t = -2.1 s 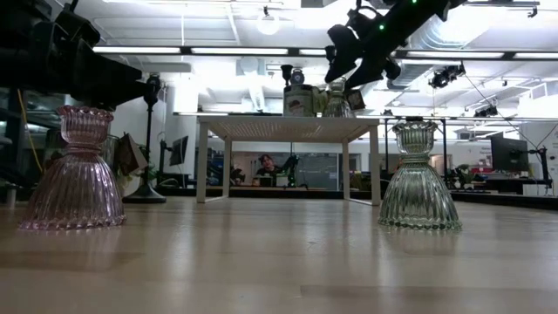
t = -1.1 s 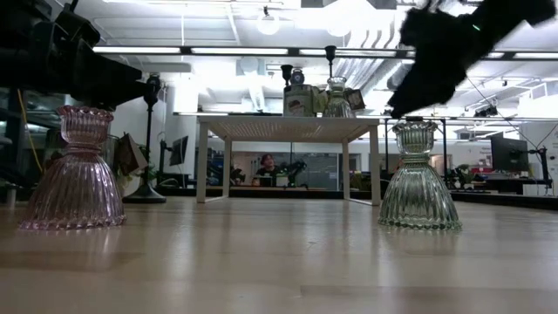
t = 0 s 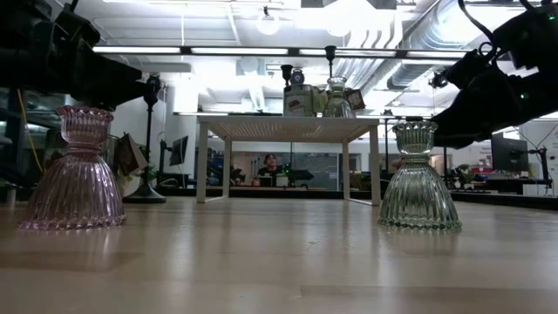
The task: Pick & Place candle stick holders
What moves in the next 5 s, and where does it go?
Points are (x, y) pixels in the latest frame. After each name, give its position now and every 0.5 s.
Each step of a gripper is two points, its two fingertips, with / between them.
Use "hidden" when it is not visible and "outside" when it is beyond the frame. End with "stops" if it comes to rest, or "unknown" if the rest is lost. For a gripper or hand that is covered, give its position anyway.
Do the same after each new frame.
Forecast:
green ribbed glass candle holder: (418, 177) (418, 177) (418, 177) (418, 177) (418, 177) (418, 177) (418, 177) (418, 177) (417, 177) (416, 177) (407, 176)
robot's right gripper: (411, 134)/(407, 142) (413, 136)/(408, 143) (413, 137)/(408, 143) (423, 152)/(413, 154) (433, 158)/(419, 158) (455, 164)/(432, 167) (495, 167)/(457, 178) (468, 177)/(433, 184) (416, 155)/(395, 163) (404, 155)/(391, 161) (394, 155)/(387, 160)

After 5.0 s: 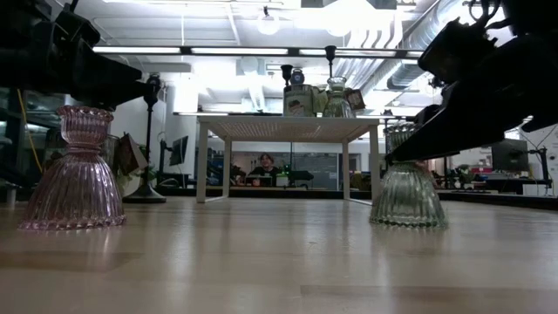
green ribbed glass candle holder: (407, 176) (342, 130) (280, 70) (289, 80) (291, 90) (292, 91) (294, 95) (298, 98) (297, 93) (299, 85) (300, 97)
robot's right gripper: (394, 155)/(387, 160) (334, 114)/(334, 119) (273, 57)/(278, 62) (281, 70)/(288, 73) (283, 85)/(290, 87) (284, 87)/(291, 89) (284, 83)/(291, 84) (289, 88)/(295, 88) (288, 81)/(294, 80) (292, 69)/(300, 72) (294, 81)/(304, 83)

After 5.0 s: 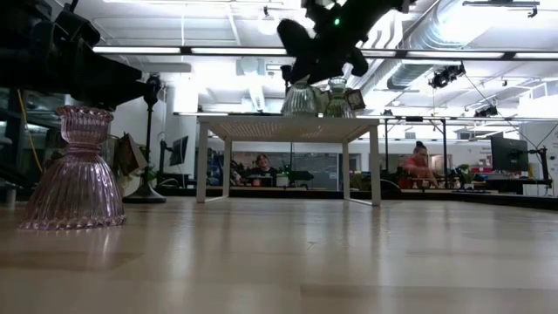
robot's right gripper: (294, 81)/(304, 83) (292, 88)/(302, 89) (290, 90)/(300, 92) (288, 89)/(304, 92) (286, 80)/(303, 83) (283, 72)/(300, 75) (281, 61)/(298, 62) (289, 39)/(295, 49) (374, 67)/(369, 81) (431, 89)/(415, 104) (459, 91)/(436, 106)

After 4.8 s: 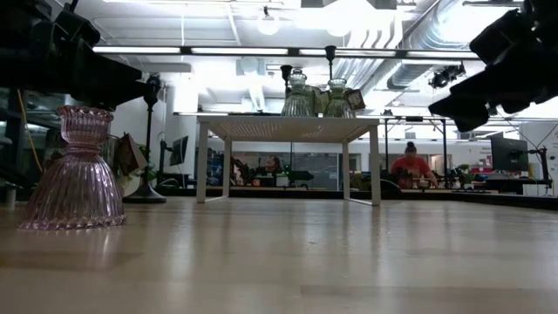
robot's left gripper: (151, 91)/(141, 78) (151, 91)/(141, 78) (151, 91)/(141, 78) (151, 91)/(141, 78) (151, 91)/(141, 78) (151, 91)/(141, 77) (140, 92)/(133, 75) (131, 108)/(135, 102) (137, 122)/(145, 120) (150, 118)/(160, 115) (149, 116)/(159, 114)
robot's right gripper: (448, 91)/(429, 107) (466, 90)/(440, 104) (469, 99)/(444, 110) (462, 100)/(440, 111) stops

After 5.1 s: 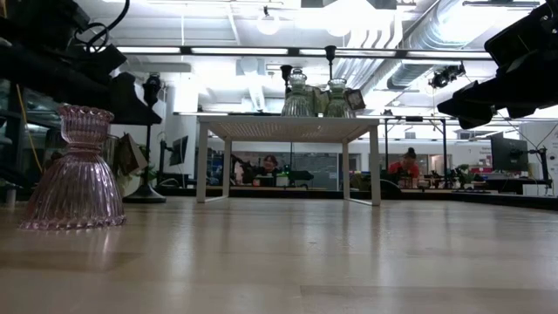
tall black candlestick holder: (147, 146) (146, 146) (148, 130) (150, 80) (181, 62) (221, 72) (240, 80) (244, 88) stops
robot's left gripper: (151, 116)/(158, 114) (154, 116)/(155, 116) (155, 103)/(155, 103) (152, 63)/(152, 63) (186, 42)/(187, 42) (228, 55)/(228, 55) (242, 63)/(243, 63) (243, 71)/(243, 71) (241, 76)/(241, 76) (243, 75)/(244, 75) (245, 79)/(246, 79)

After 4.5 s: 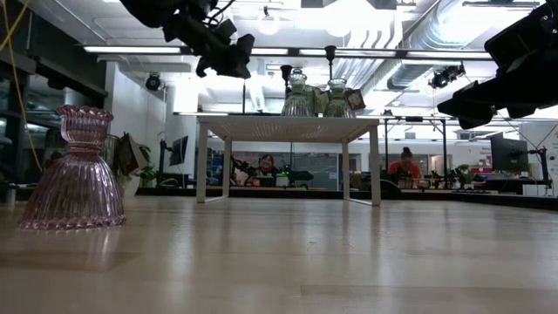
robot's left gripper: (243, 75)/(244, 75) (245, 79)/(246, 79) (246, 79)/(246, 79) (244, 81)/(248, 80) (239, 85)/(251, 82) (228, 79)/(238, 77) (177, 86)/(185, 81) (118, 96)/(134, 91) (81, 126)/(100, 124) (88, 131)/(99, 130) (89, 141)/(96, 139)

